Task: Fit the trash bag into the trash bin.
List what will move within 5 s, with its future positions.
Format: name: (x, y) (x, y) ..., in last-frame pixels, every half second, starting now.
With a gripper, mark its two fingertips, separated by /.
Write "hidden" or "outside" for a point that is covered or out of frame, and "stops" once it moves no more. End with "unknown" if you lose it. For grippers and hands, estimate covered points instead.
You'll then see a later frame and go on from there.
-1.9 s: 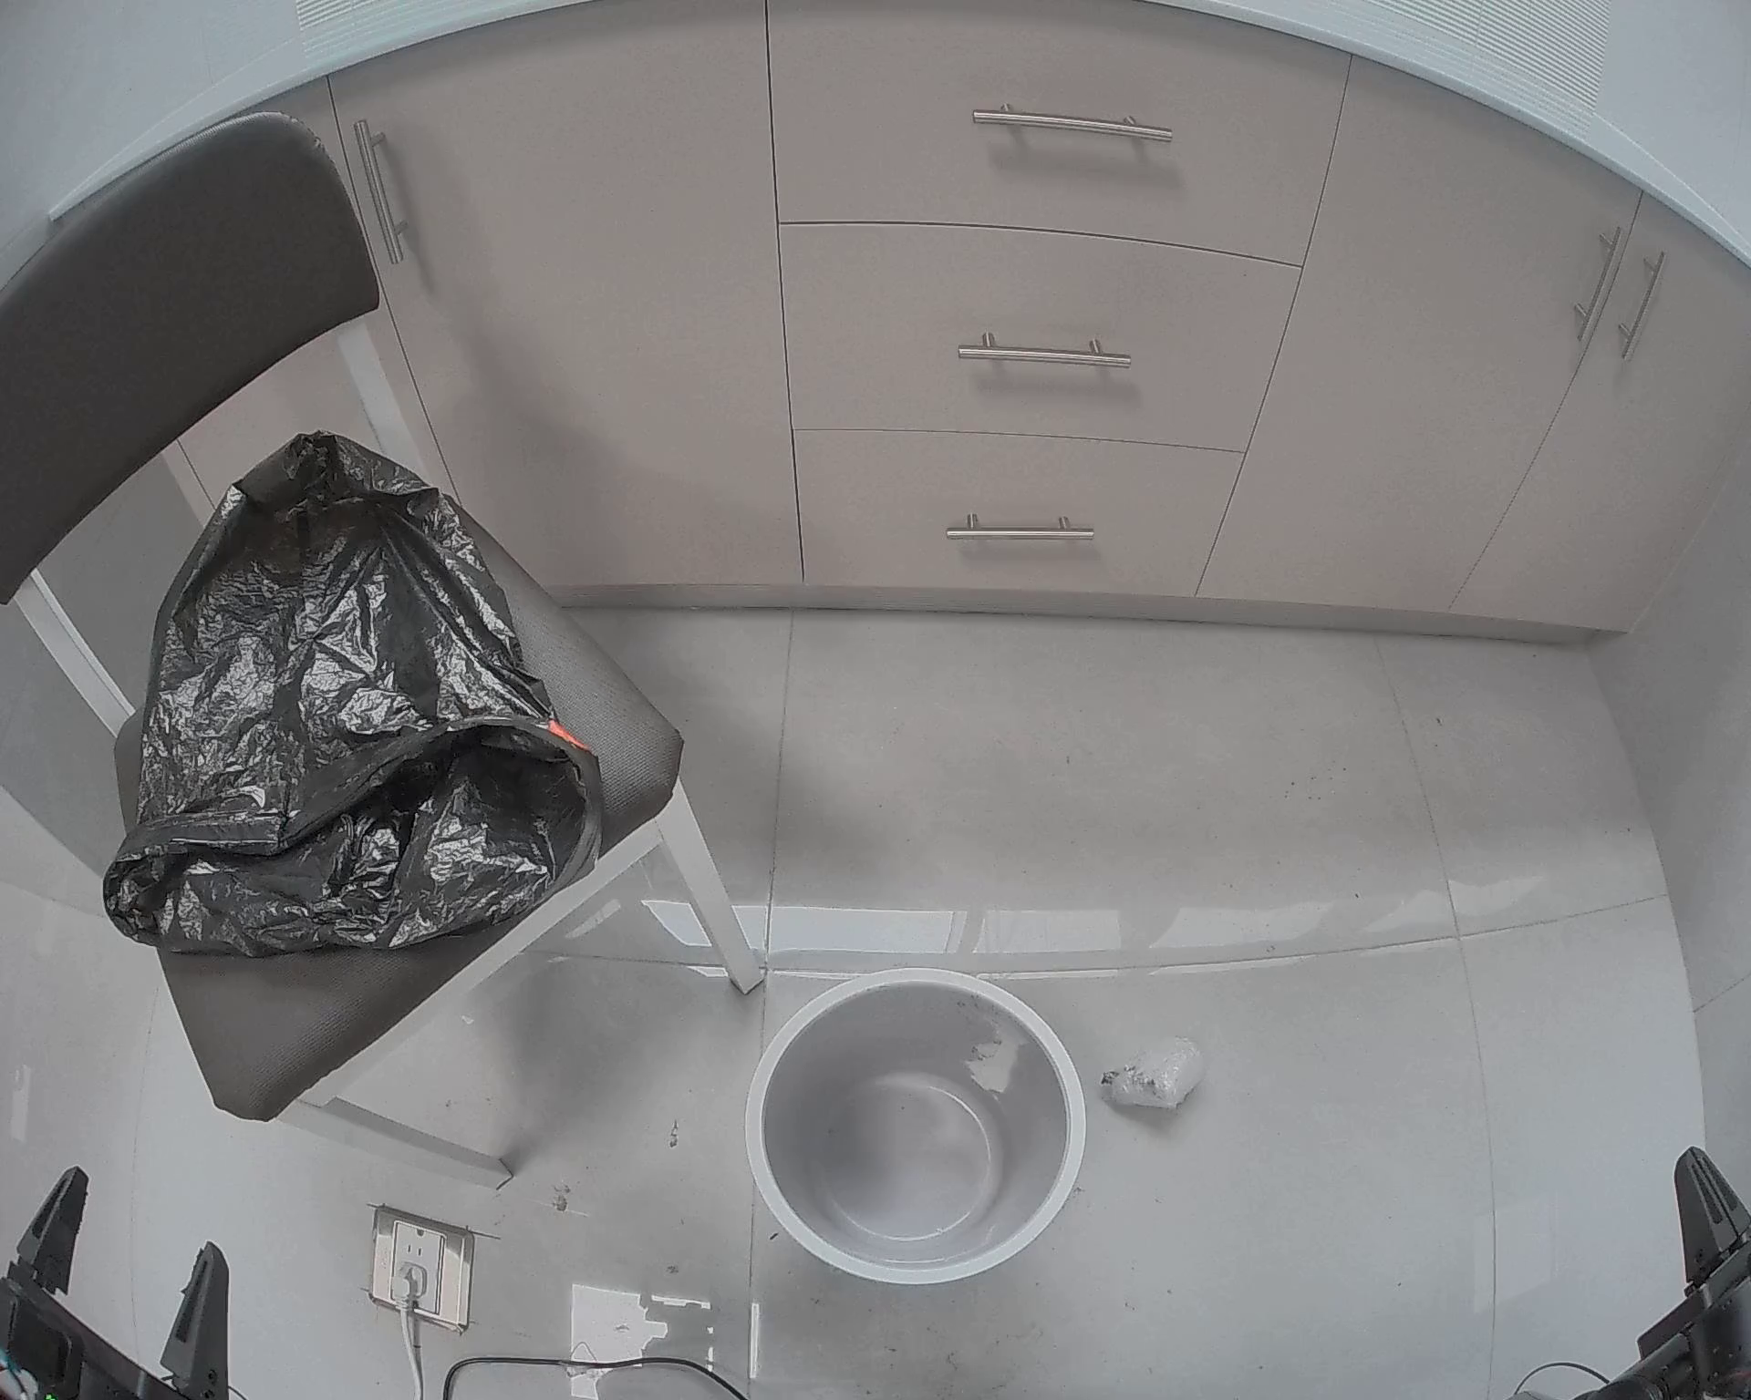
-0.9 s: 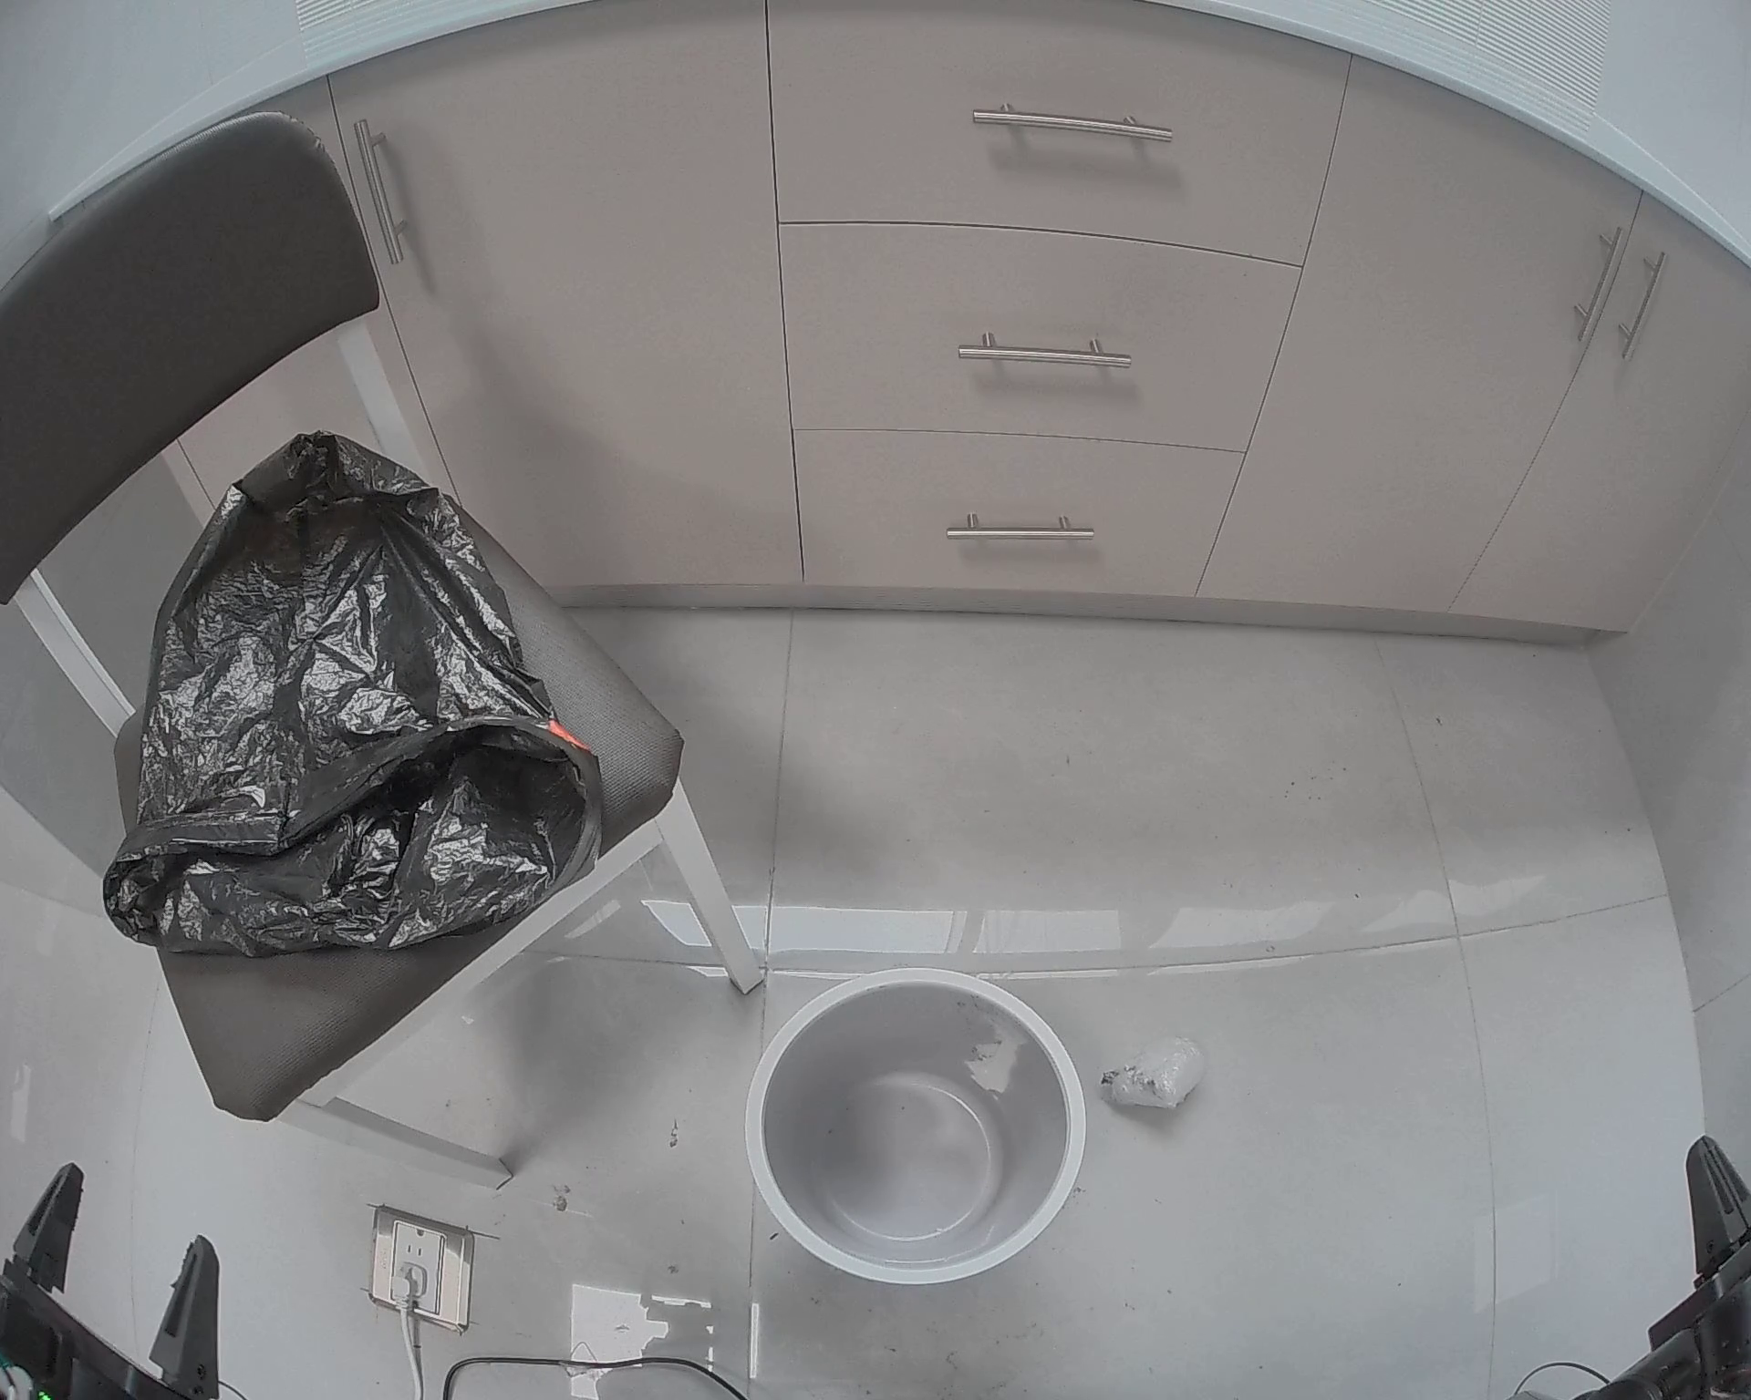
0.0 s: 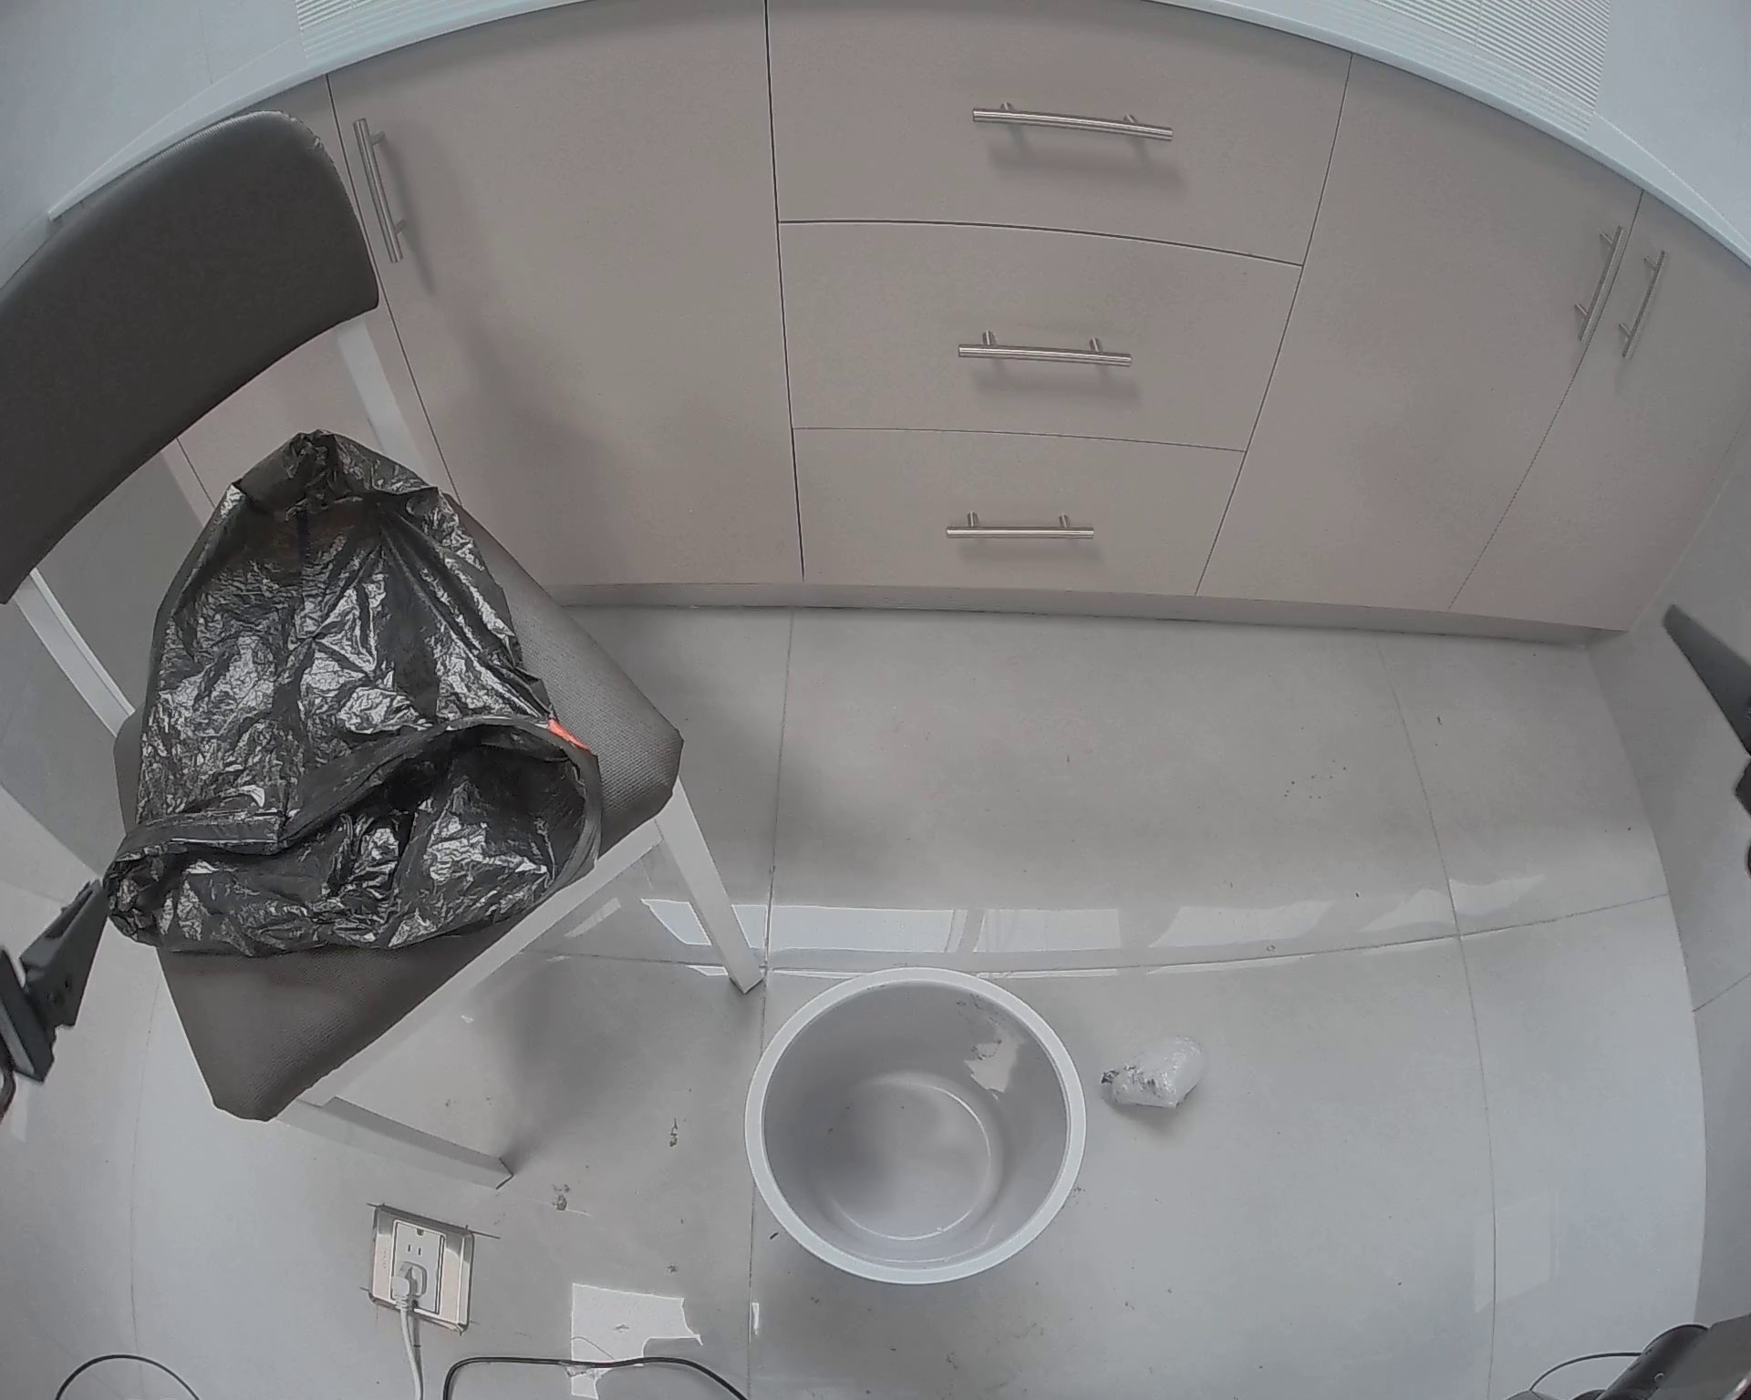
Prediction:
black plastic trash bag: (347, 733) (347, 733) (347, 733) (347, 733) (347, 733) (347, 733) (347, 733) (364, 732) (391, 730) (489, 744) (605, 761)
robot's left gripper: outside/(92, 894) (0, 845)/(87, 854) (25, 897)/(87, 895) (50, 886)/(109, 890) (74, 879)/(138, 901) (81, 847)/(148, 873) (116, 821)/(184, 852) (147, 820)/(150, 821) (176, 776)/(178, 775) (303, 560)/(303, 554) (366, 386)/(358, 372)
robot's right gripper: (1670, 614)/(1672, 616) (1490, 649)/(1493, 651) (1453, 673)/(1457, 674) (1468, 657)/(1472, 658) (1481, 639)/(1484, 641) (1490, 628)/(1492, 630) (1489, 630)/(1492, 632) (1485, 640)/(1488, 642) (1466, 680)/(1468, 682) (1419, 737)/(1422, 738) (1223, 988)/(1228, 984)

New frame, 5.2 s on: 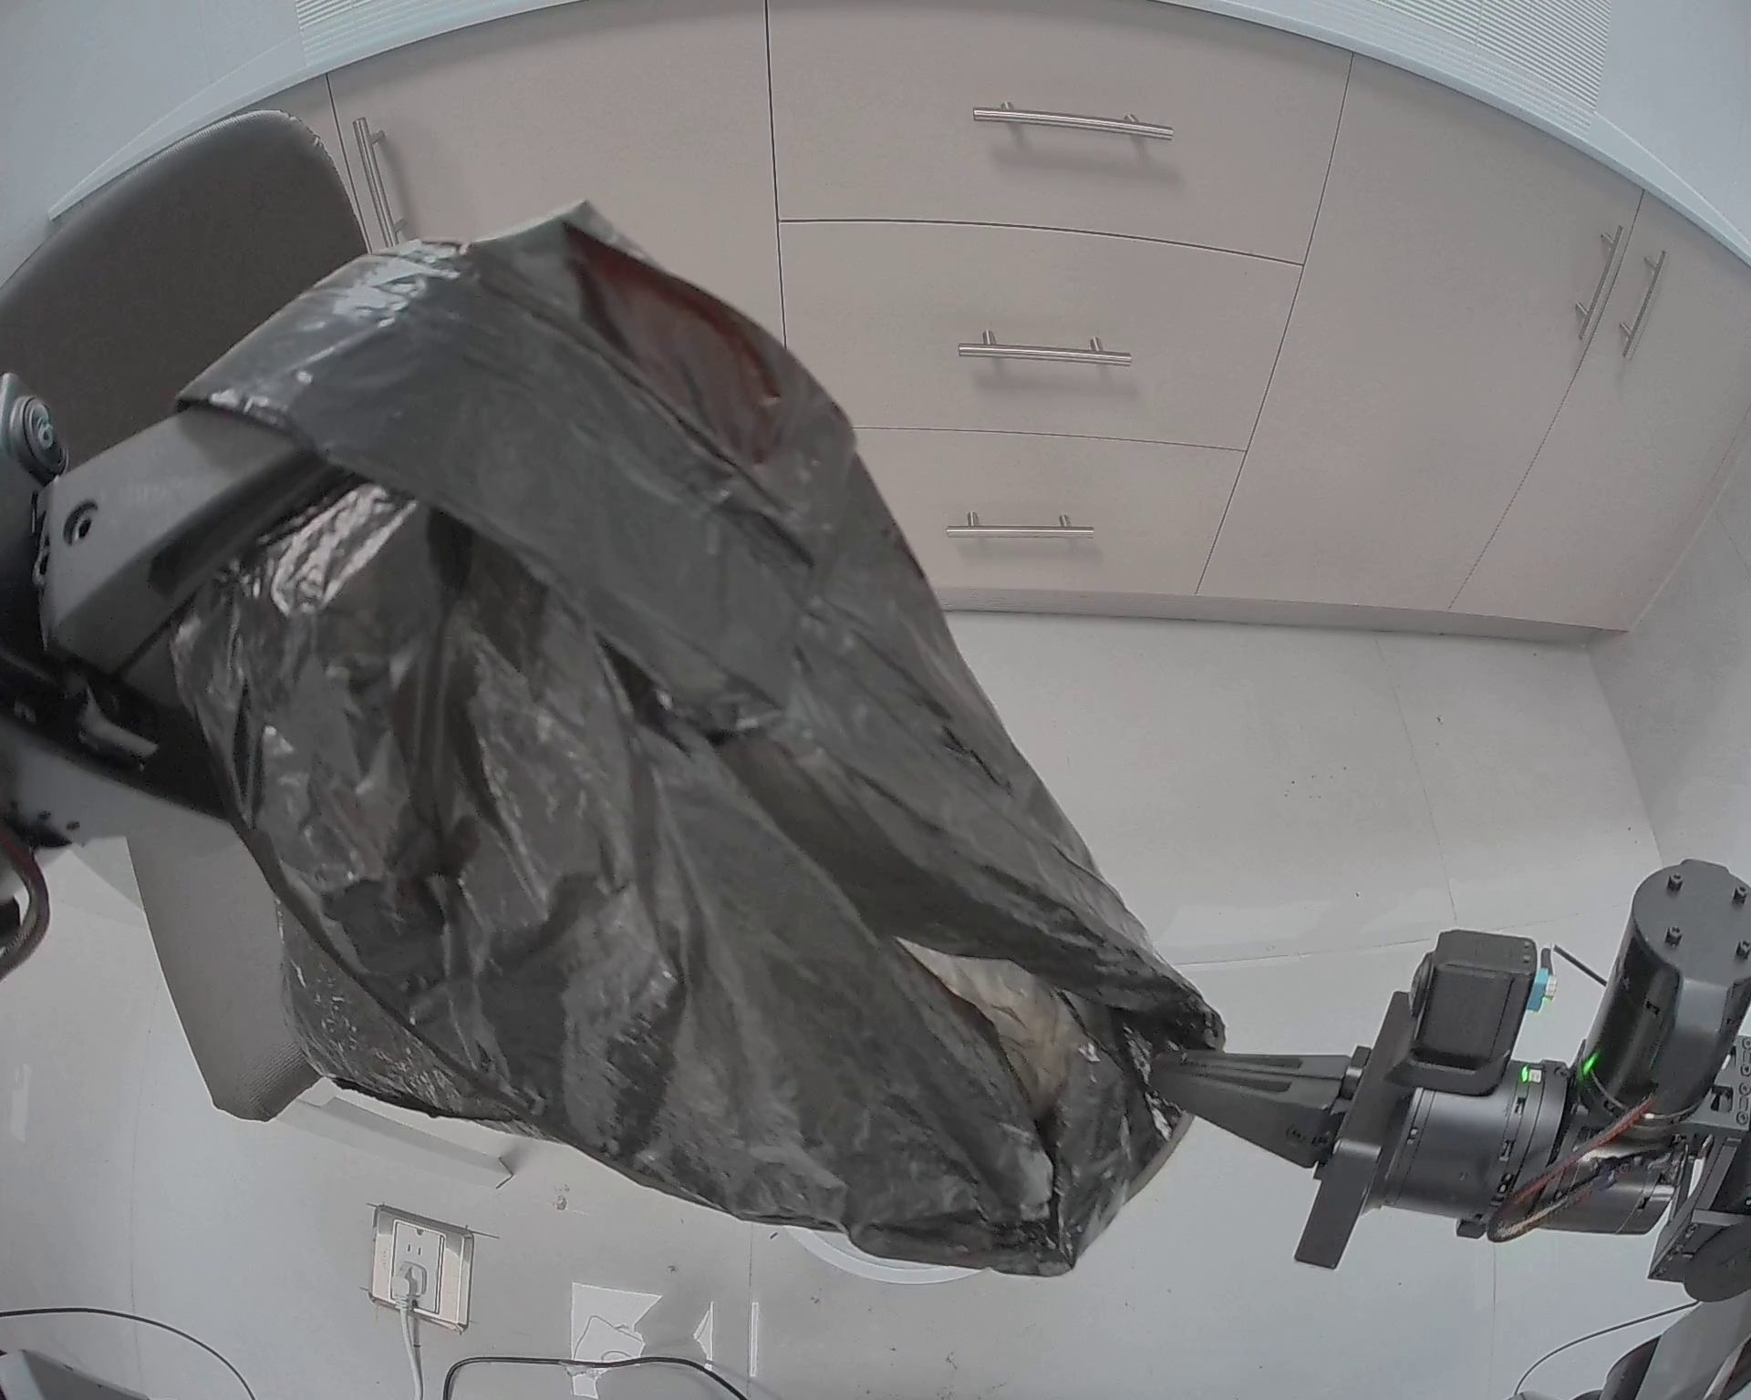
black plastic trash bag: (651, 768) (657, 746) (646, 714) (635, 715) (624, 715) (613, 716) (613, 716) (606, 718) (610, 703) (673, 756) (829, 907)
robot's left gripper: (444, 375)/(436, 358) (515, 401)/(507, 384) (492, 387)/(483, 370) (480, 374)/(471, 356) (459, 361)/(449, 342) (451, 358)/(441, 340) (452, 363)/(442, 344) (452, 368)/(442, 350) (455, 373)/(445, 356) (504, 438)/(496, 422) (711, 667)/(716, 662)
robot's right gripper: (1164, 1068)/(1169, 1063) (1092, 1096)/(1097, 1089) (1082, 1128)/(1187, 1000) (1340, 1219)/(1397, 1011) (1197, 1063)/(1288, 891) (1013, 1143)/(1137, 1013) (1002, 1067)/(1133, 963) (984, 1102)/(1120, 1008) (1058, 1046)/(1065, 1042) (1105, 1023)/(1111, 1019) (1195, 1093)/(1201, 1088)

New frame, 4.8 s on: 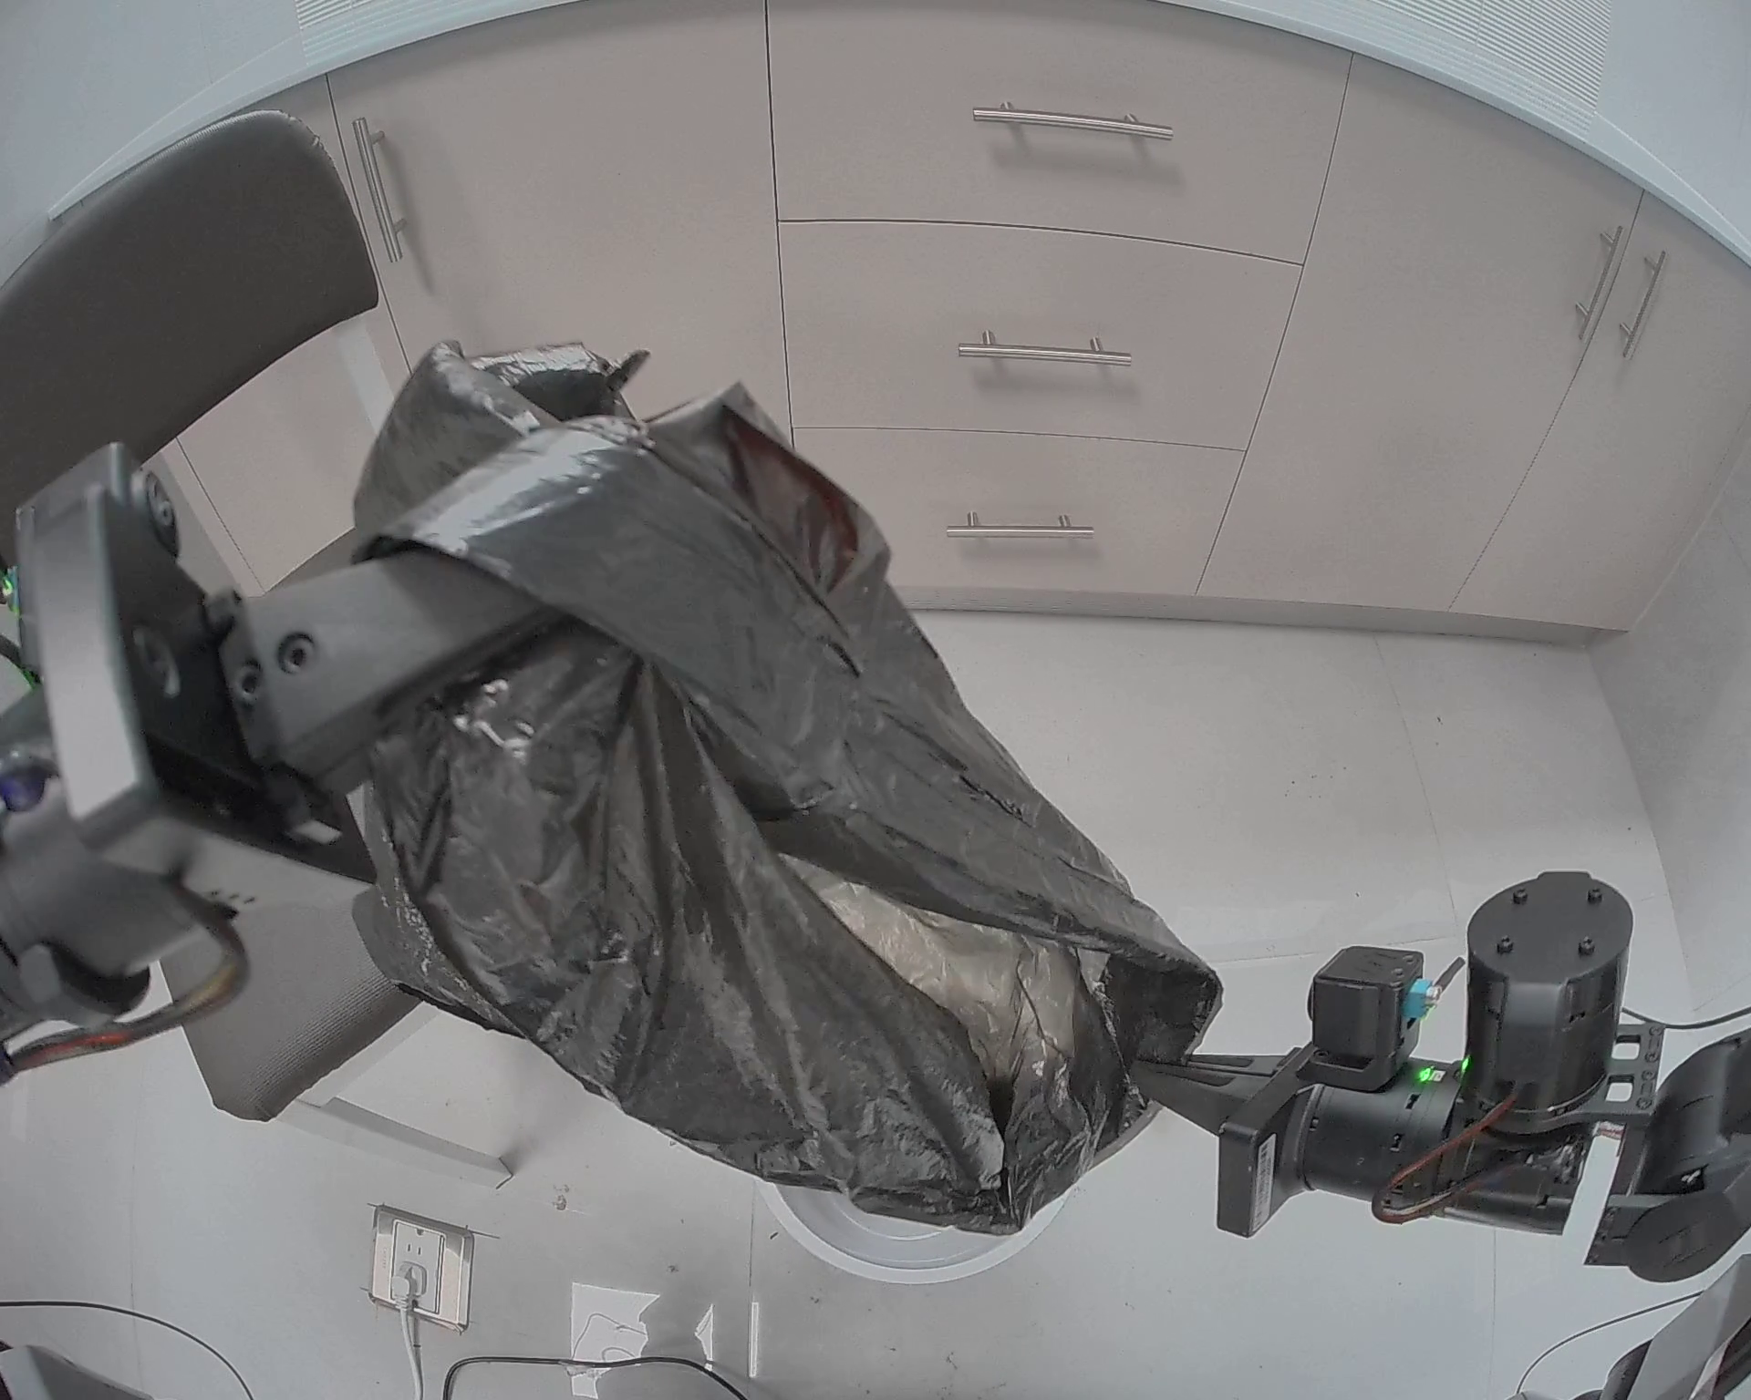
black plastic trash bag: (733, 818) (971, 1042) (1034, 1099) (1064, 1050) (1023, 1066) (965, 1104) (930, 1128) (911, 1126) stops
robot's left gripper: (616, 556)/(615, 547) (858, 860)/(865, 859) (982, 1041)/(989, 1042) (1014, 1003)/(1020, 1004) (986, 1020)/(991, 1020) (935, 1075)/(940, 1075) (878, 1178)/(883, 1178) (852, 1151)/(857, 1150) (823, 1144)/(827, 1143) stops
robot's right gripper: (1146, 1069)/(1152, 1065) (1306, 1088)/(1310, 1083) (1362, 1031)/(1367, 1026) (1329, 966)/(1334, 962) (1238, 1038)/(1244, 1034) (1135, 1159)/(1141, 1154) (1075, 1219)/(1081, 1214) (1024, 1185)/(1029, 1181) (995, 1157)/(1001, 1154) (1007, 1203)/(1012, 1199) (960, 1226)/(1072, 1140)

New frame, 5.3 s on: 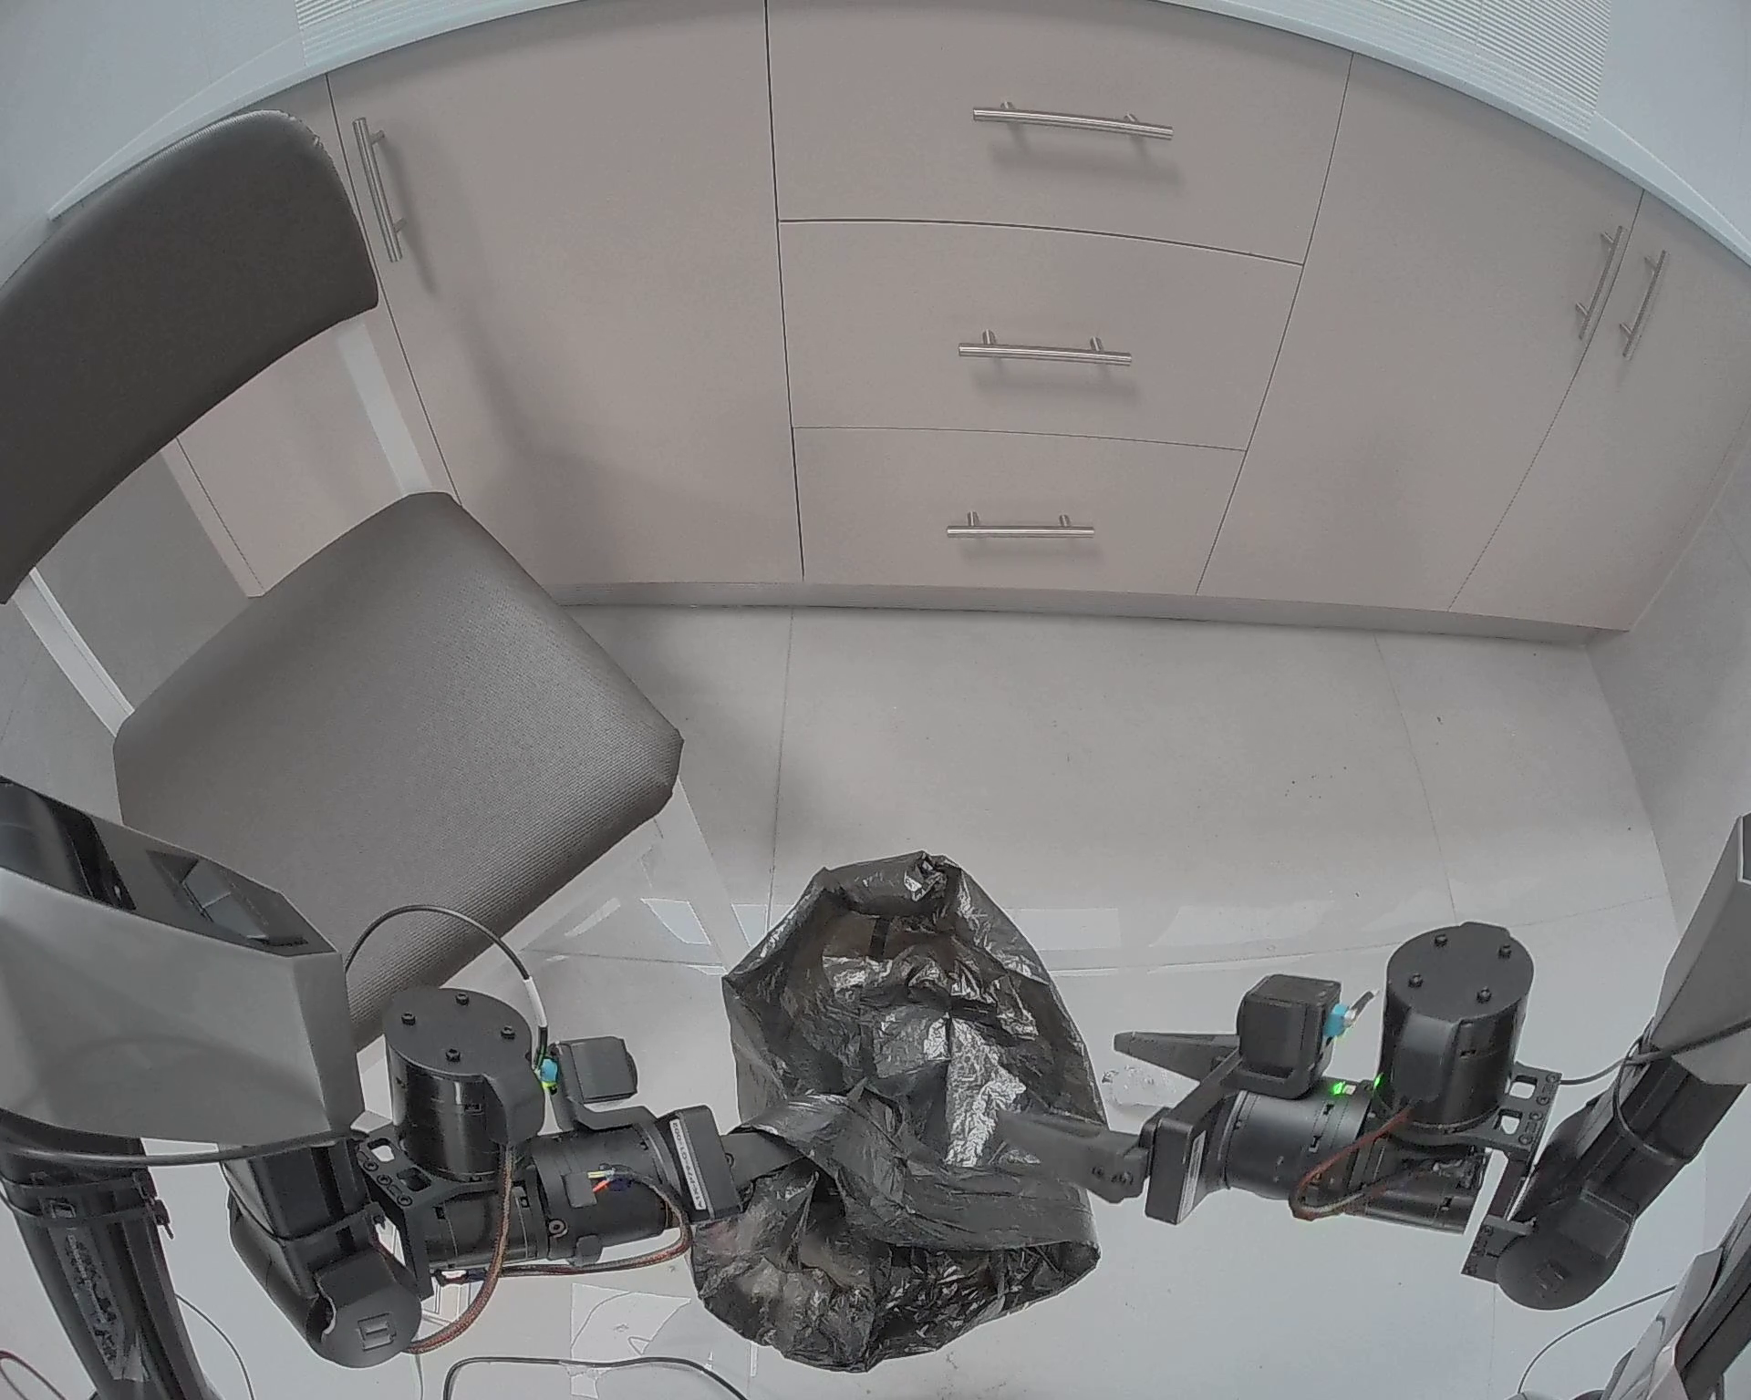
robot's left gripper: (812, 1143)/(816, 1142) (814, 1141)/(818, 1140) (814, 1143)/(818, 1142) (813, 1147)/(817, 1146) (816, 1151)/(820, 1149) (816, 1149)/(820, 1148) (816, 1150)/(820, 1149) (816, 1150)/(819, 1149) (818, 1179)/(822, 1180) (825, 1239)/(829, 1240) (820, 1213)/(824, 1214)
robot's right gripper: (1010, 1117)/(1124, 1044) (977, 962)/(1108, 931) (916, 910)/(1034, 879) (938, 828)/(945, 827) (932, 862)/(938, 861) (948, 953)/(953, 952) (962, 1037)/(967, 1036) (951, 1001)/(957, 1000) (954, 848)/(960, 847) (949, 851)/(955, 850) (938, 960)/(944, 958)

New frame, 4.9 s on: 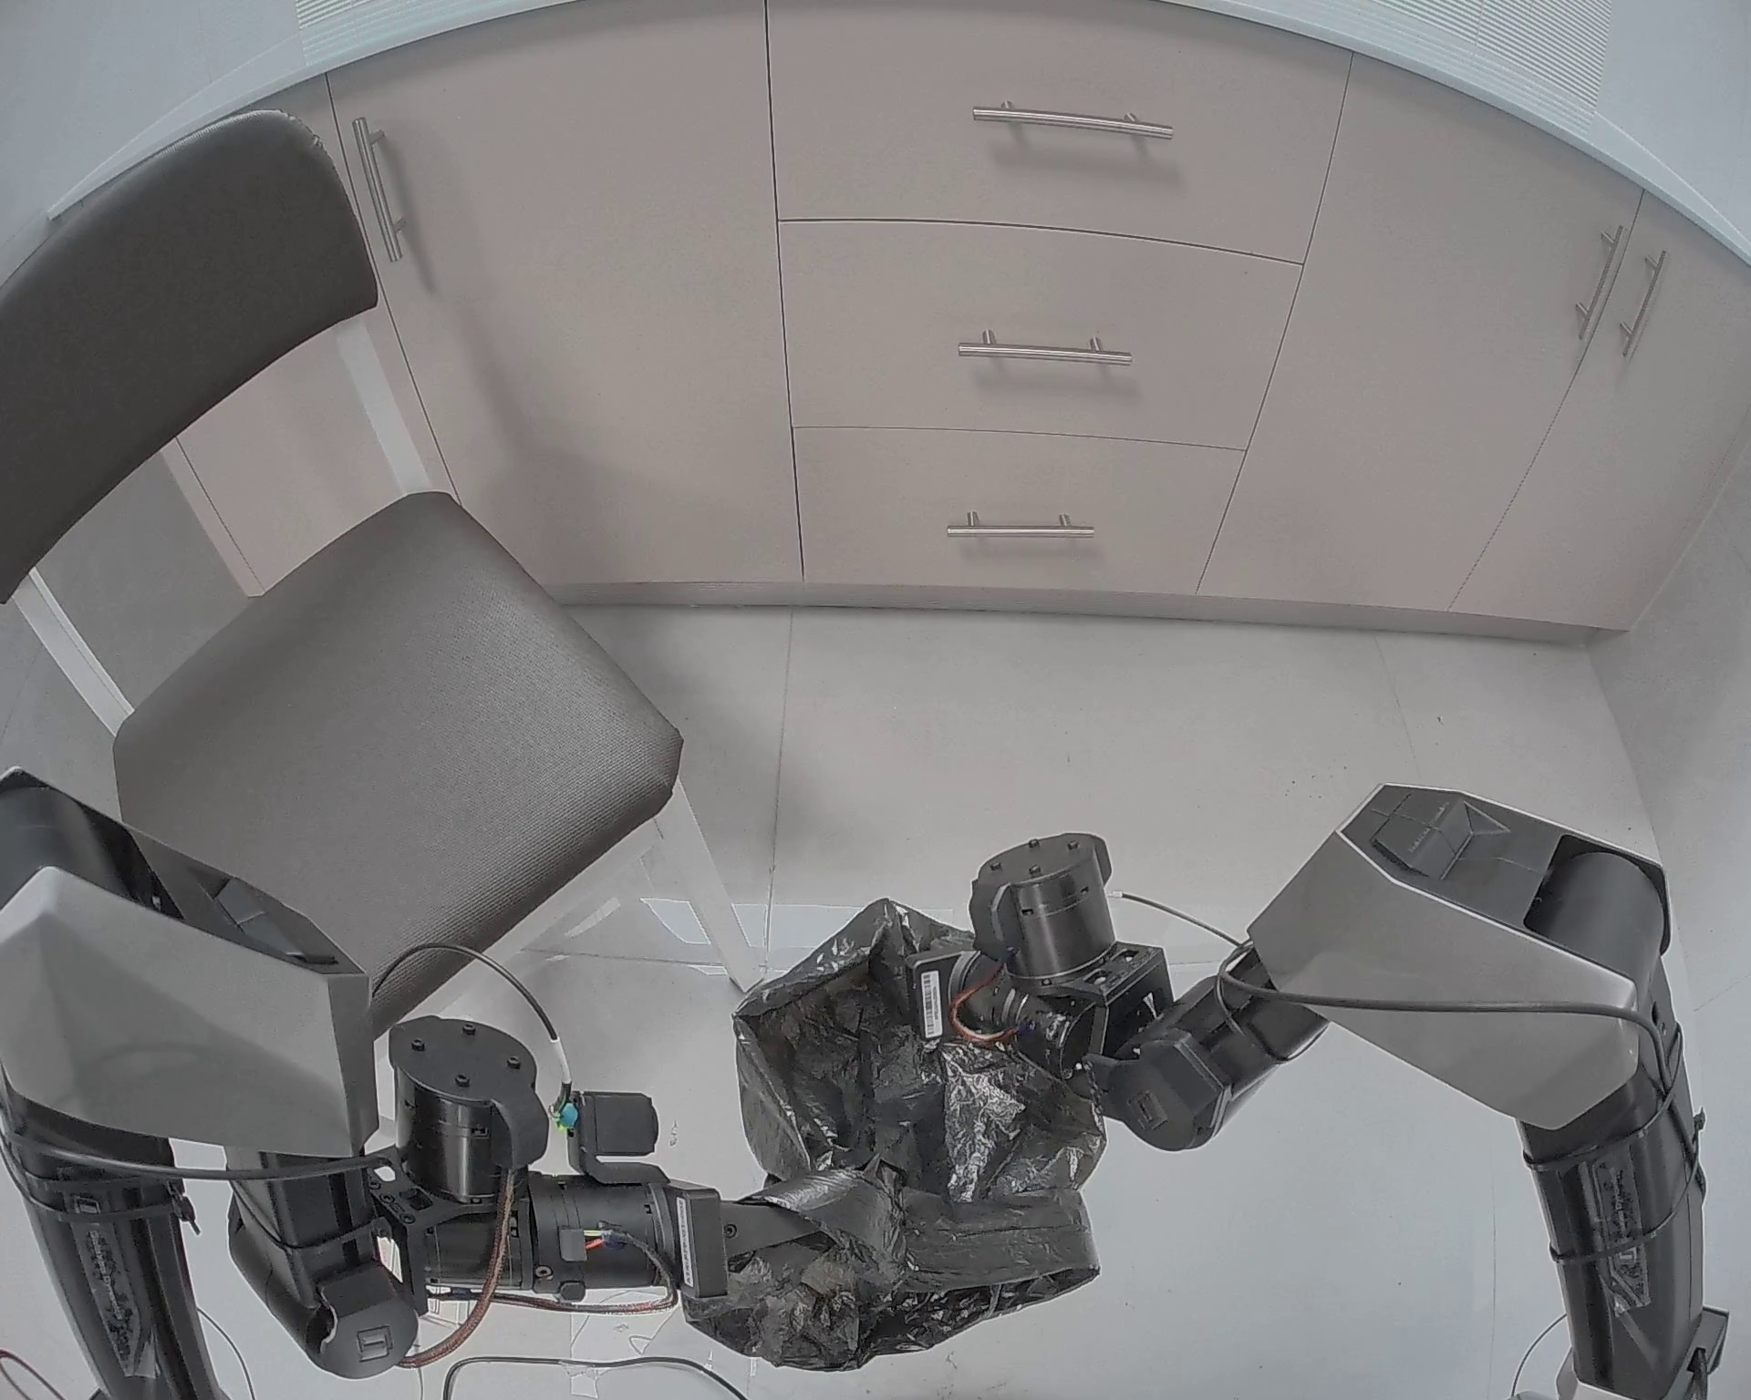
robot's left gripper: (823, 1220)/(827, 1221) (820, 1210)/(824, 1210) (824, 1215)/(827, 1215) (820, 1213)/(824, 1213) (792, 1126)/(797, 1125) (786, 1075)/(791, 1074) (783, 1016)/(788, 1014) stops
robot's right gripper: (944, 945)/(949, 943) (936, 991)/(941, 989) (945, 989)/(950, 988) (947, 1017)/(952, 1016) (979, 1021)/(985, 1019) (984, 1138)/(990, 1135) (916, 1193)/(1053, 1113) (910, 1201)/(1045, 1124) (942, 1174)/(1074, 1103) (992, 1132)/(1125, 1058) (1011, 1148)/(1143, 1062)

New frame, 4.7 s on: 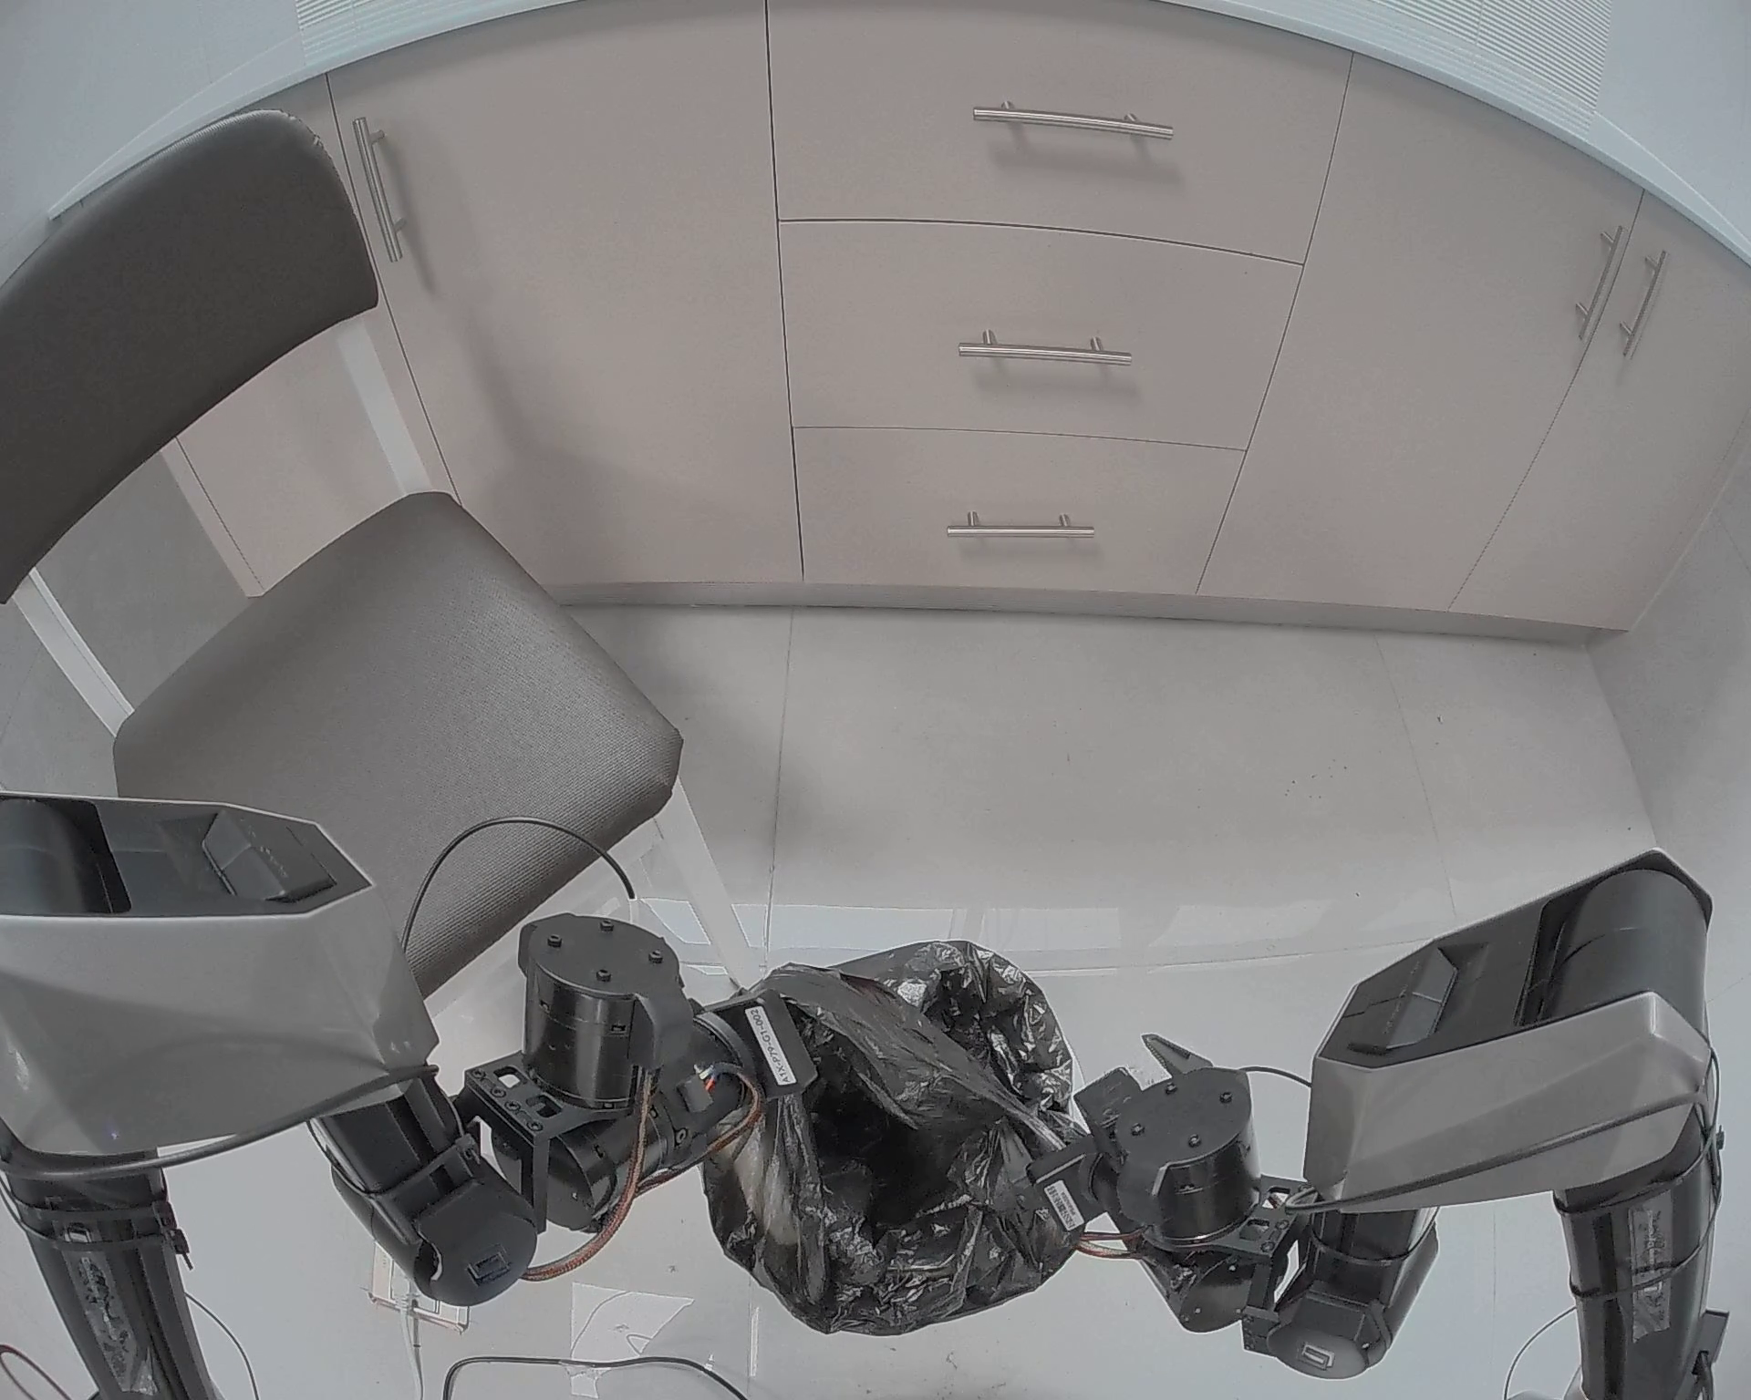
robot's left gripper: (786, 1004)/(791, 1003) (784, 1003)/(790, 1001) (784, 1000)/(789, 998) (771, 989)/(777, 987) (771, 988)/(776, 986) (771, 988)/(776, 986) (772, 959)/(777, 957) (798, 942)/(803, 940) (798, 943)/(803, 942) (813, 934)/(818, 933) (830, 958)/(835, 957)
robot's right gripper: (1017, 1118)/(1150, 1042) (986, 1186)/(1119, 1092) (965, 1207)/(1091, 1121) (1013, 1167)/(1137, 1083) (1064, 1099)/(1196, 1014) (1081, 1062)/(1215, 985) (1080, 1065)/(1211, 990) (1032, 1118)/(1162, 1038) (1062, 1056)/(1191, 994) (1069, 1017)/(1201, 968) (1082, 1005)/(1212, 959)

